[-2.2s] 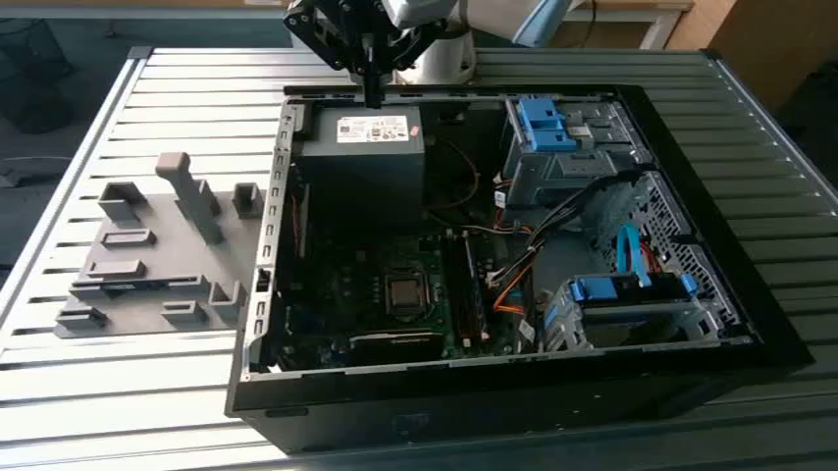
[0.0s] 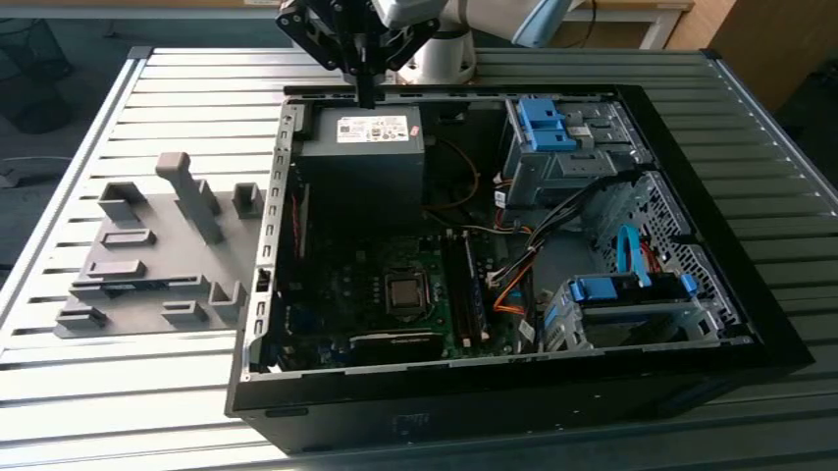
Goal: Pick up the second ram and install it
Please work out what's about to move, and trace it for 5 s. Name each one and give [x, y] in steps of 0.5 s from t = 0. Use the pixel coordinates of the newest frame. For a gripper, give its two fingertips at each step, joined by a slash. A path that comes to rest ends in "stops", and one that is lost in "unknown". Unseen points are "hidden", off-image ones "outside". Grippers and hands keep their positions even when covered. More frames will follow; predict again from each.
gripper: [368, 111]/[368, 111] [366, 112]/[365, 112] [364, 112]/[363, 112] [361, 112]/[361, 112] [358, 112]/[357, 112] [354, 112]/[353, 112] [350, 112]/[349, 112] [346, 112]/[345, 112] [341, 112]/[340, 112] [336, 113]/[335, 113] [327, 113]/[327, 113]

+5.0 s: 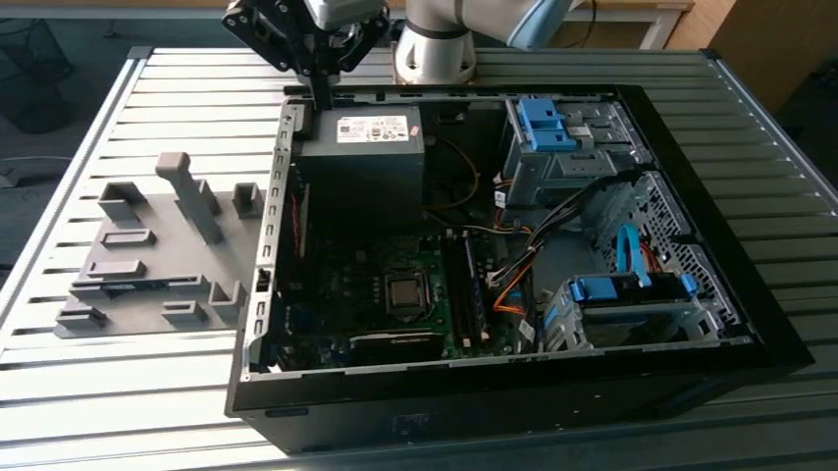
gripper: [327, 113]/[327, 113] [318, 113]/[317, 113] [308, 114]/[308, 114] [299, 114]/[298, 114] [289, 115]/[289, 115] [279, 115]/[278, 115] [267, 117]/[267, 117] [254, 121]/[253, 121] [235, 126]/[235, 126] [217, 131]/[216, 131] [209, 132]/[208, 132]

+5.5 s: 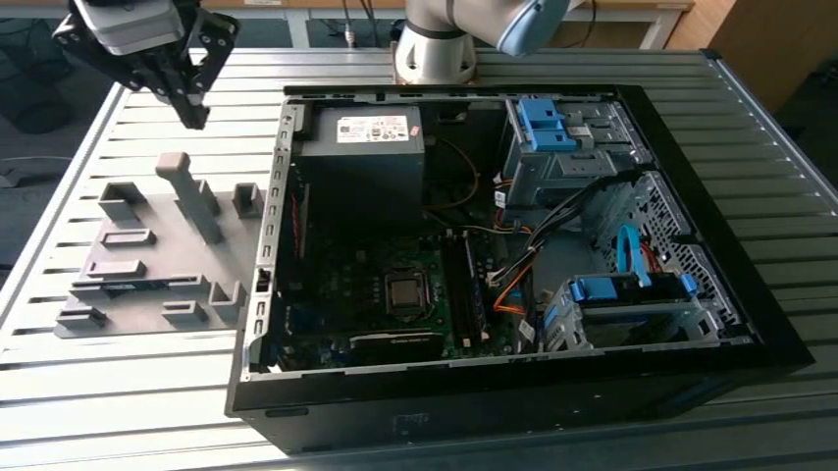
gripper: [202, 132]/[201, 132] [189, 136]/[189, 136] [180, 143]/[179, 143] [175, 147]/[175, 147] [175, 147]/[175, 147] [166, 148]/[166, 148] [149, 153]/[148, 153] [128, 156]/[128, 156] [105, 157]/[104, 157] [85, 158]/[84, 158] [69, 158]/[68, 158]

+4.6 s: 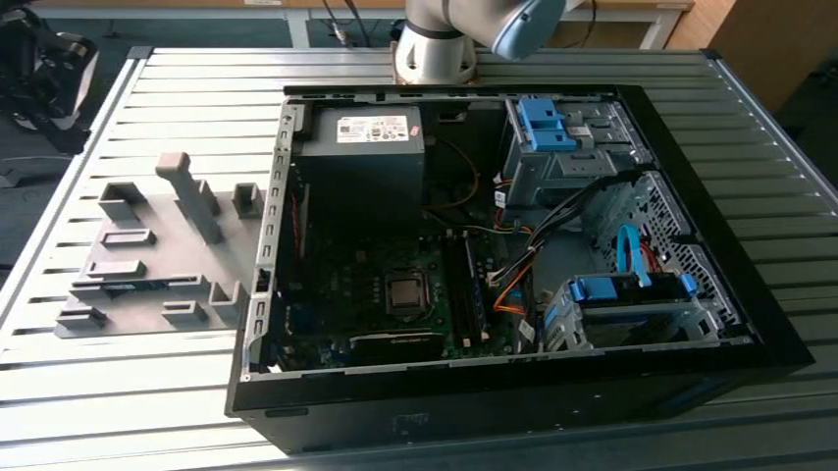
gripper: [81, 158]/[81, 158] [66, 158]/[65, 158] stops

